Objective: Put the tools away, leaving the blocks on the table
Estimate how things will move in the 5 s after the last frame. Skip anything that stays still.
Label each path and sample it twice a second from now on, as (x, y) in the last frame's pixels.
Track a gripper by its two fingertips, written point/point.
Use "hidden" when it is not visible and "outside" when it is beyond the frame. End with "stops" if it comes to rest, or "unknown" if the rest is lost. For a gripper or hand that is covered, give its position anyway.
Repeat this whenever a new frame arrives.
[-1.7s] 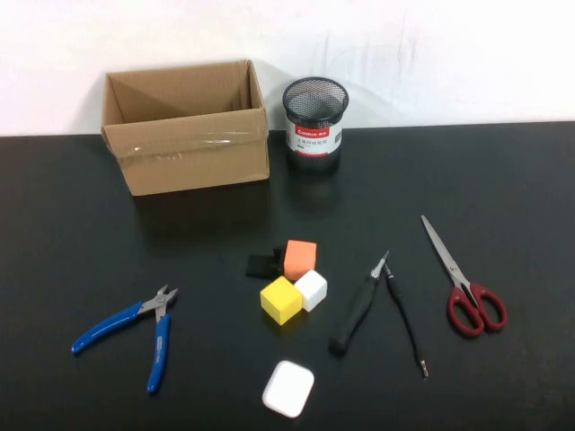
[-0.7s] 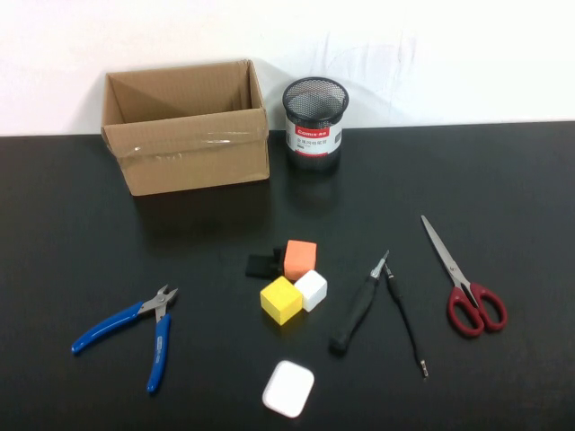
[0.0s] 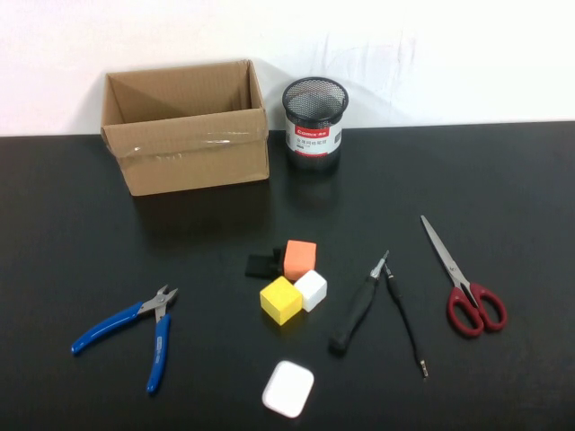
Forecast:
red-handled scissors: (467, 289) (467, 289) (467, 289) (467, 289) (467, 289) (467, 289) (467, 289) (467, 289) (467, 265) (392, 101) (305, 74)
robot's right gripper: outside outside outside outside outside outside (465, 238)/(494, 226) (444, 280)/(470, 270) (453, 262)/(454, 262) (382, 68)/(383, 68) outside

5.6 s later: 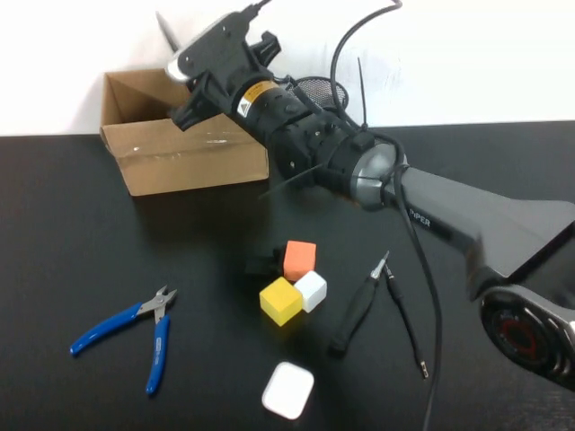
red-handled scissors: (203, 93) (197, 104) (190, 114) (184, 125) stops
thin black flexible screwdriver shaft: (405, 319) (405, 319) (405, 319) (405, 319) (406, 319) (412, 319) (418, 288) (416, 210) (376, 83) (355, 23) (338, 48)
black-handled screwdriver: (357, 308) (357, 308) (357, 308) (357, 308) (357, 308) (357, 307) (359, 308) (363, 312) (367, 322) (376, 350) (389, 387)
robot's right gripper: (177, 61)/(198, 46) (203, 20)/(211, 14) outside (406, 204)/(406, 203) (380, 284)/(399, 276) (397, 280)/(414, 274) (402, 281)/(403, 281) (428, 216)/(429, 215) (351, 26)/(355, 24) outside (325, 4)/outside

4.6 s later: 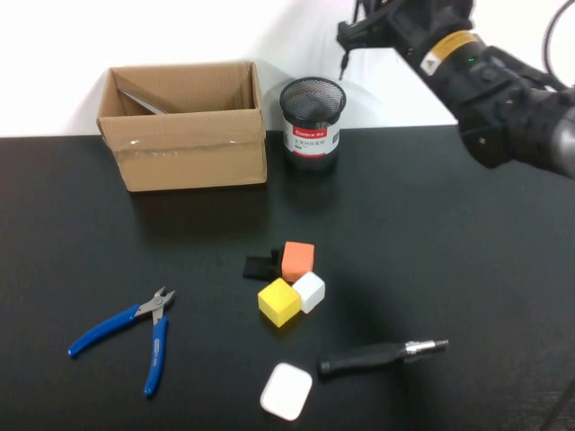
thin black flexible screwdriver shaft: (355, 18) (334, 56) (313, 96) (301, 119) stops
black-handled screwdriver: (378, 356) (392, 394) hidden hidden hidden hidden hidden hidden hidden hidden hidden
robot's right gripper: outside (321, 12)/(341, 6) (404, 69)/(419, 64) (503, 338)/(510, 335) outside outside (347, 362)/(350, 360) (402, 215)/(405, 214) (440, 204)/(443, 203) (457, 135)/(461, 133) outside

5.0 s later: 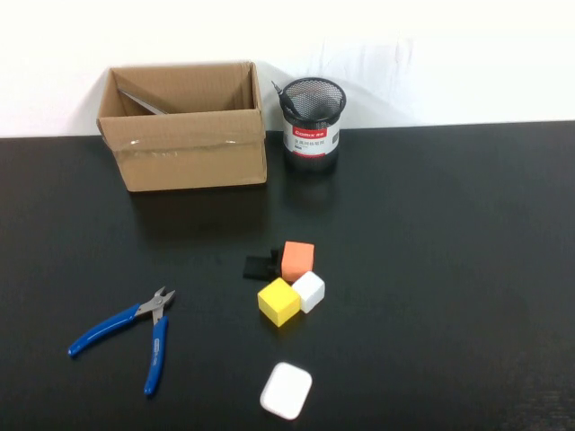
blue-handled cutting pliers: (136, 331) (136, 331) (136, 331) (136, 331) (136, 331) (136, 331) (140, 335) (164, 352) (182, 356) stops
robot's left gripper: outside outside outside outside outside outside (81, 259)/(89, 260) (216, 319)/(226, 314) (175, 207)/(175, 207) (87, 157)/(87, 157) (150, 265)/(174, 292)

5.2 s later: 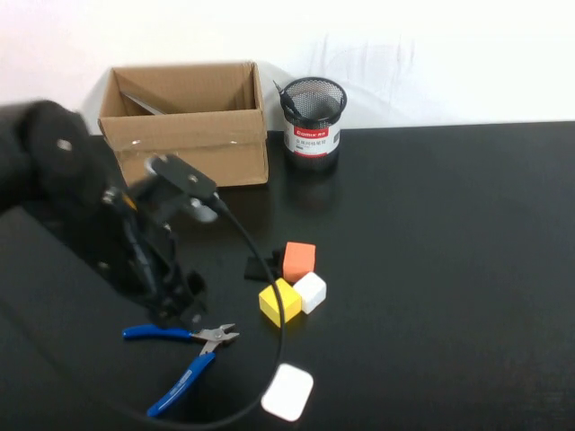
blue-handled cutting pliers: (182, 356) (185, 351) (187, 347) (183, 335) (181, 328) (181, 323) (176, 203) (170, 73) (177, 117) stops
robot's left gripper: (176, 295)/(199, 320) (203, 320)/(224, 342) (203, 325)/(215, 337) (181, 296)/(196, 316) (157, 284)/(175, 303) (176, 310)/(192, 324) (163, 140)/(170, 146) outside/(145, 9) outside outside outside

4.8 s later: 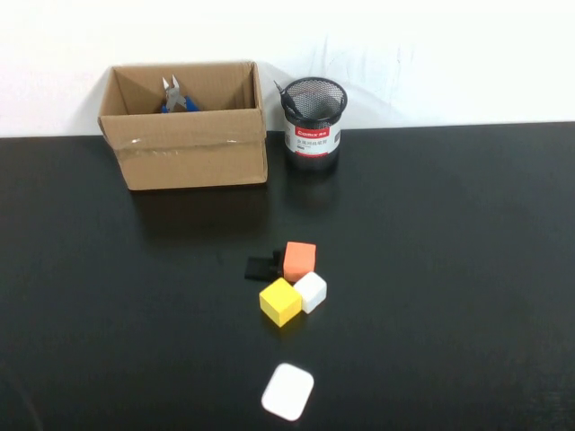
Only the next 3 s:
robot's left gripper: outside outside outside (9, 412)/(9, 412) outside outside outside

